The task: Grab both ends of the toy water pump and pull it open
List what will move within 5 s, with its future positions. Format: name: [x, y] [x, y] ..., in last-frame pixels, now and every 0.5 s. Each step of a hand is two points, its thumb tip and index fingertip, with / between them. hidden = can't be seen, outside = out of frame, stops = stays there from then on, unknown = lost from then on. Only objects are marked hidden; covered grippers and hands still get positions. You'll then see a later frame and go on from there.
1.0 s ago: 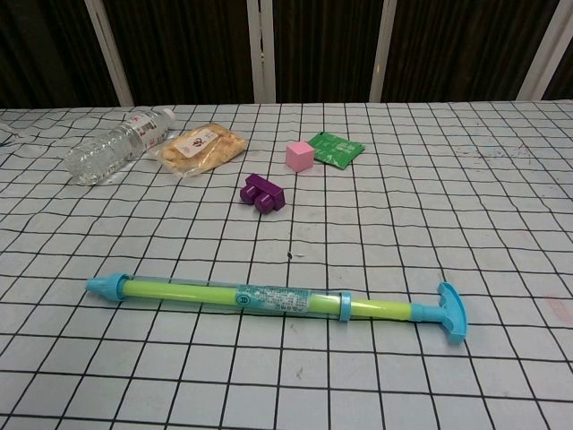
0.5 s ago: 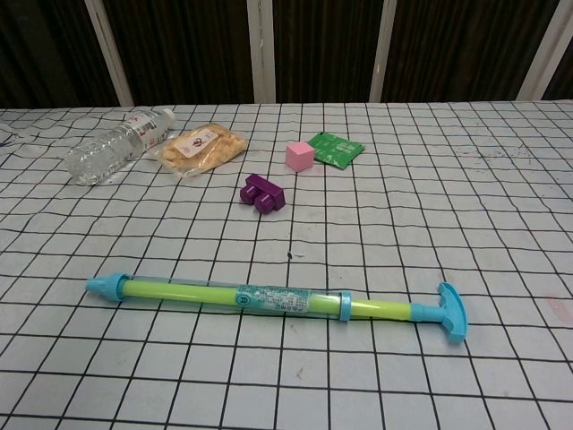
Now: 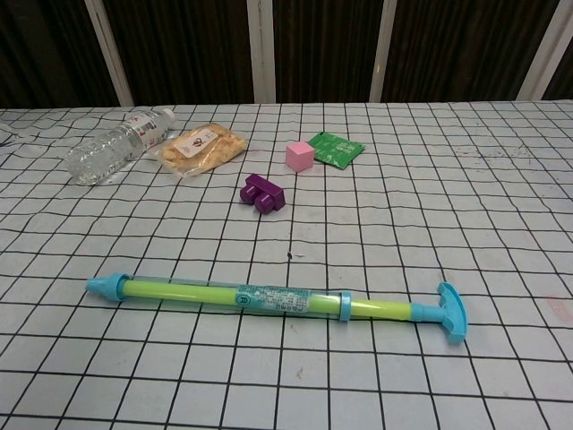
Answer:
green and blue toy water pump: [278, 300] [278, 300] [278, 300] [278, 300] [276, 297] [274, 296] [279, 290] [287, 279] [288, 274] [289, 273] [295, 270]
left robot hand: outside outside outside outside outside outside outside outside [34, 246]/[52, 202] [106, 283]/[119, 243] [131, 290]/[141, 257]
right robot hand: outside outside [459, 305]/[432, 248] [424, 322]/[410, 279] [416, 320]/[410, 293] [418, 319]/[416, 299] [423, 308]/[421, 288] [431, 289]/[428, 271] [431, 281]/[430, 263] [432, 279]/[431, 260] [437, 277]/[436, 258]

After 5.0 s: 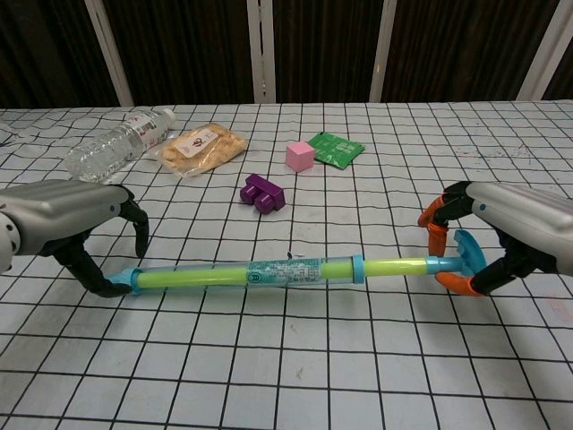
green and blue toy water pump: [295, 271] [301, 270] [308, 271] [304, 259] [294, 239] [281, 226] [273, 221] [272, 222] [277, 223] [281, 223] [287, 231]
left robot hand: [130, 289]/[141, 256] [143, 293]/[150, 266] [153, 292]/[158, 271] [144, 277]/[149, 256] [109, 257]/[115, 236] [67, 237]/[74, 218] [31, 229]/[39, 210] [20, 234]/[28, 216] [20, 234]/[28, 215] [19, 236]/[28, 217] [18, 238]/[32, 211]
right robot hand: [437, 277]/[436, 258] [444, 275]/[442, 256] [449, 277]/[448, 259] [453, 264]/[451, 246] [470, 245]/[468, 226] [493, 237]/[492, 218] [514, 235]/[515, 217] [526, 233]/[527, 216] [536, 234]/[537, 217] [543, 233]/[544, 215] [549, 236]/[548, 211]

